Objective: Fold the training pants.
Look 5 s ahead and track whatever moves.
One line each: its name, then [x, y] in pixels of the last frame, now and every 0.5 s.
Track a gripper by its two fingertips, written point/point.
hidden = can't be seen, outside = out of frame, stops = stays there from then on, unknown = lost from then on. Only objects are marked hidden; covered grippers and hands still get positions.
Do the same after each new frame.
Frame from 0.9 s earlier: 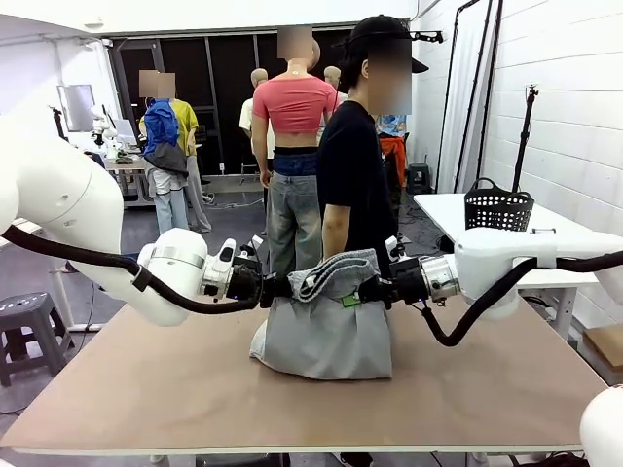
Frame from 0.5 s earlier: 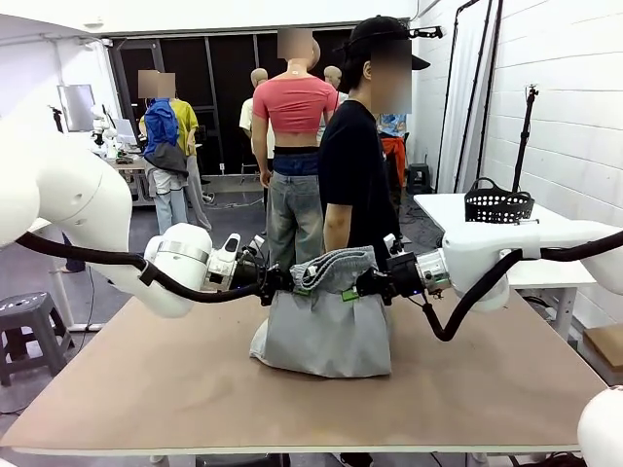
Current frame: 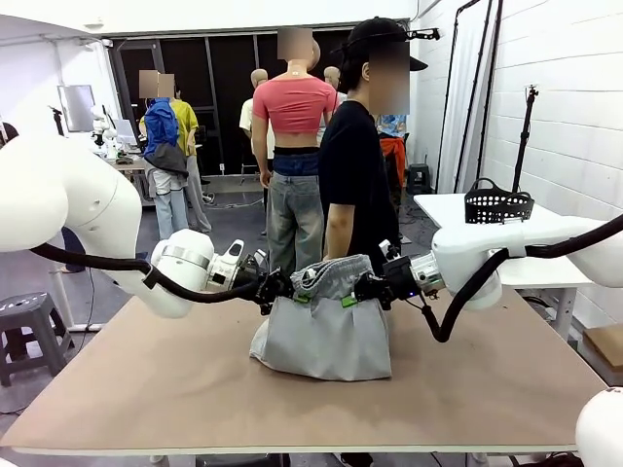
robot's left gripper: [308, 302]/[307, 304] [306, 307]/[305, 310] [307, 312]/[306, 314] [308, 309]/[307, 311] [309, 309]/[308, 311] [312, 309]/[311, 311] [311, 307]/[310, 309] [311, 306]/[310, 308] [307, 308]/[305, 312] [298, 302]/[288, 318] [284, 284]/[269, 310]
robot's right gripper: [344, 306]/[342, 304] [343, 313]/[341, 310] [344, 317]/[342, 315] [344, 314]/[342, 312] [345, 314]/[343, 312] [343, 315]/[341, 313] [343, 313]/[341, 311] [342, 313]/[341, 311] [348, 317]/[343, 311] [369, 319]/[354, 301] [385, 312]/[365, 290]

